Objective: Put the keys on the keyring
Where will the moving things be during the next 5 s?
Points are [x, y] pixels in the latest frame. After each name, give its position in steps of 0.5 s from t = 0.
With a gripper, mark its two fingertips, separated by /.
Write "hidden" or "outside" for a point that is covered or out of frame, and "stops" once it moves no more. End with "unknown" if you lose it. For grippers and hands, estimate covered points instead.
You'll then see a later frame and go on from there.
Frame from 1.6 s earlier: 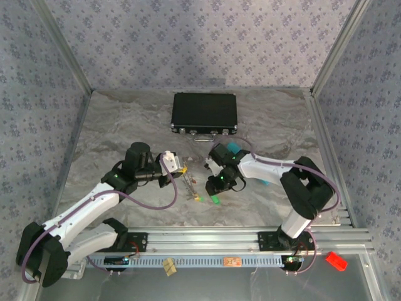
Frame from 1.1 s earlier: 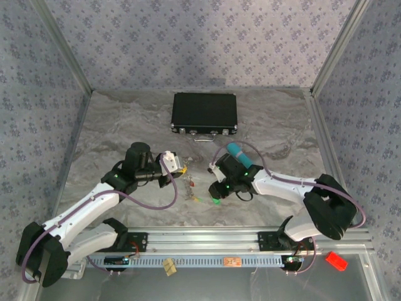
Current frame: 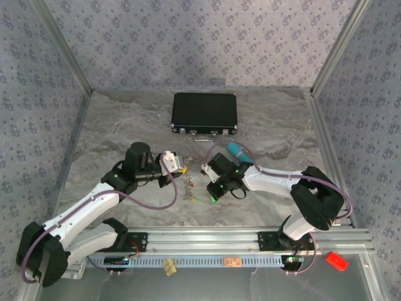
key with green tag: [212, 198] [218, 200] [221, 200] [221, 199] [221, 200] [221, 200] [221, 200] [222, 201] [214, 194] [204, 186] [199, 181]
robot's right gripper: [211, 191]/[211, 191] [221, 199]/[221, 199] [219, 194]/[221, 193] [218, 195]/[225, 192] [219, 195]/[224, 193] [218, 194]/[221, 193] [219, 194]/[222, 193] [220, 194]/[220, 194] [217, 185]/[217, 185] [203, 187]/[203, 187] [198, 180]/[198, 180]

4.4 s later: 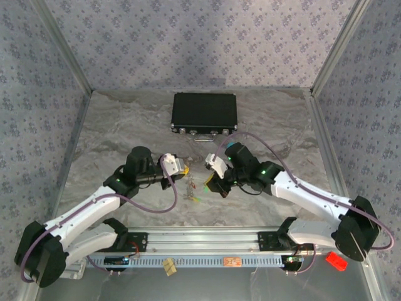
large metal keyring: [189, 181] [191, 181] [192, 183] [192, 183] [193, 184] [193, 184] [191, 184] [195, 186] stops
key with green tag: [206, 187] [199, 182] [198, 178] [197, 176] [197, 175] [198, 173] [204, 175] hidden hidden hidden hidden
key with green tag: [197, 199] [198, 201] [199, 202] [199, 202] [200, 201] [201, 201] [200, 201] [201, 204] [200, 207] stops
key with yellow tag: [195, 199] [195, 201] [195, 203] [195, 204] [197, 204] [199, 204] [198, 206] [199, 208] [196, 211] stops
key with red tag: [193, 186] [194, 187] [195, 190] [195, 191] [196, 191] [198, 192] [196, 193] [199, 196] stops
robot's left gripper: [188, 169]/[188, 169] [190, 171]/[190, 171] [190, 174]/[190, 174] [191, 175]/[191, 175] [191, 175]/[191, 175] [191, 177]/[191, 177] [191, 178]/[191, 178] [194, 179]/[194, 179] stops
robot's right gripper: [206, 185]/[206, 185] [198, 182]/[198, 182] [196, 176]/[196, 176] [196, 177]/[196, 177] [195, 175]/[195, 175] [197, 171]/[197, 171] [204, 172]/[204, 172] [199, 176]/[199, 176] stops

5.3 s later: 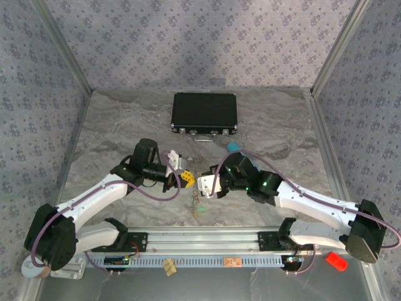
robot's right gripper: [199, 180]/[199, 180] [199, 180]/[199, 180] [199, 181]/[199, 181] [199, 181]/[199, 181] [198, 181]/[198, 181] [205, 175]/[205, 174] [211, 189]/[211, 189] [212, 192]/[216, 190] [200, 186]/[205, 185] [194, 183]/[199, 183] [194, 188]/[198, 187]

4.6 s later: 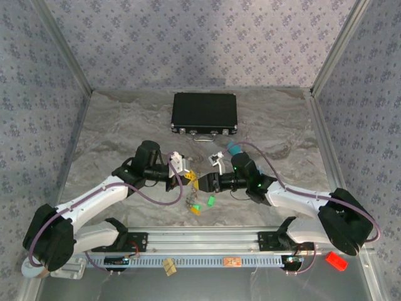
large metal keyring: [194, 186] [194, 186] [194, 186] [194, 186] [194, 187] [193, 188] [184, 188] [175, 189] stops
key with green tag: [196, 206] [196, 206] [196, 206] [195, 206] [193, 208] [195, 208] [190, 210] [184, 213] stops
key with yellow tag: [194, 210] [194, 211] [194, 211] [194, 210] [190, 211] [191, 212] [183, 212] [175, 212] stops
key with red tag: [195, 196] [195, 196] [195, 196] [195, 196] [193, 198] [194, 198] [180, 192] [167, 186] stops
robot's left gripper: [195, 178]/[195, 178] [196, 178]/[196, 178] [196, 178]/[196, 178] [196, 178]/[196, 178] [195, 179]/[195, 179] [192, 169]/[193, 178] [180, 170]/[182, 178] [167, 158]/[175, 168] [153, 163]/[165, 163] [175, 177]/[185, 180] [164, 170]/[174, 169]
robot's right gripper: [194, 184]/[198, 184] [194, 188]/[198, 188] [194, 188]/[196, 188] [194, 188]/[195, 188] [195, 187]/[195, 187] [196, 185]/[196, 185] [193, 177]/[193, 178] [201, 171]/[202, 171] [206, 170]/[210, 169] [214, 167]/[218, 166] [204, 181]/[209, 179]

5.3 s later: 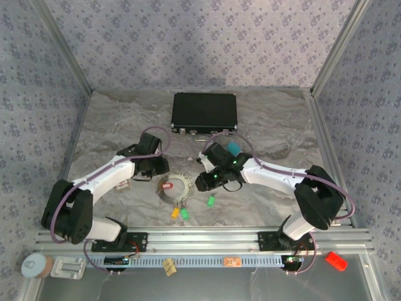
robot's left gripper: [159, 170]/[166, 169] [163, 171]/[168, 170] [166, 172]/[170, 170] [165, 171]/[169, 170] [164, 174]/[168, 172] [165, 173]/[168, 172] [162, 171]/[166, 170] [162, 172]/[166, 171] [161, 178]/[167, 177] stops

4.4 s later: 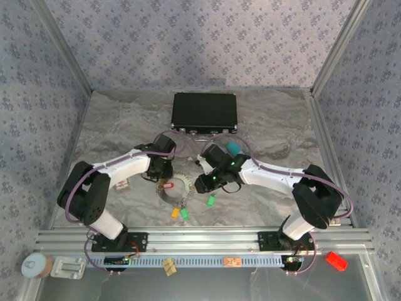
large metal keyring: [175, 189] [174, 186] [173, 184] [172, 175] [176, 171] [182, 176] [183, 177] stops
key with green tag: [184, 213] [183, 210] [181, 208] [171, 199] [166, 193] hidden hidden hidden [182, 176] hidden hidden
key with yellow tag: [175, 212] [174, 210] [172, 208] [165, 197] [161, 188] [170, 180] hidden hidden hidden hidden [180, 177]
key with red tag: [168, 186] [167, 184] [166, 183] hidden [169, 172] hidden hidden hidden hidden hidden hidden
robot's left gripper: [161, 175]/[167, 175] [161, 176]/[166, 176] [162, 173]/[162, 173] [161, 157]/[161, 157] [170, 159]/[170, 159] [178, 165]/[178, 165] [180, 168]/[180, 168] [180, 168]/[180, 168] [181, 169]/[181, 169] [178, 169]/[180, 174] [179, 172]/[180, 174]
robot's right gripper: [198, 189]/[203, 187] [198, 189]/[203, 187] [198, 190]/[203, 188] [202, 176]/[207, 174] [213, 150]/[217, 148] [196, 158]/[198, 151] [185, 172]/[185, 166] [183, 171]/[183, 169] [183, 171]/[183, 171] stops

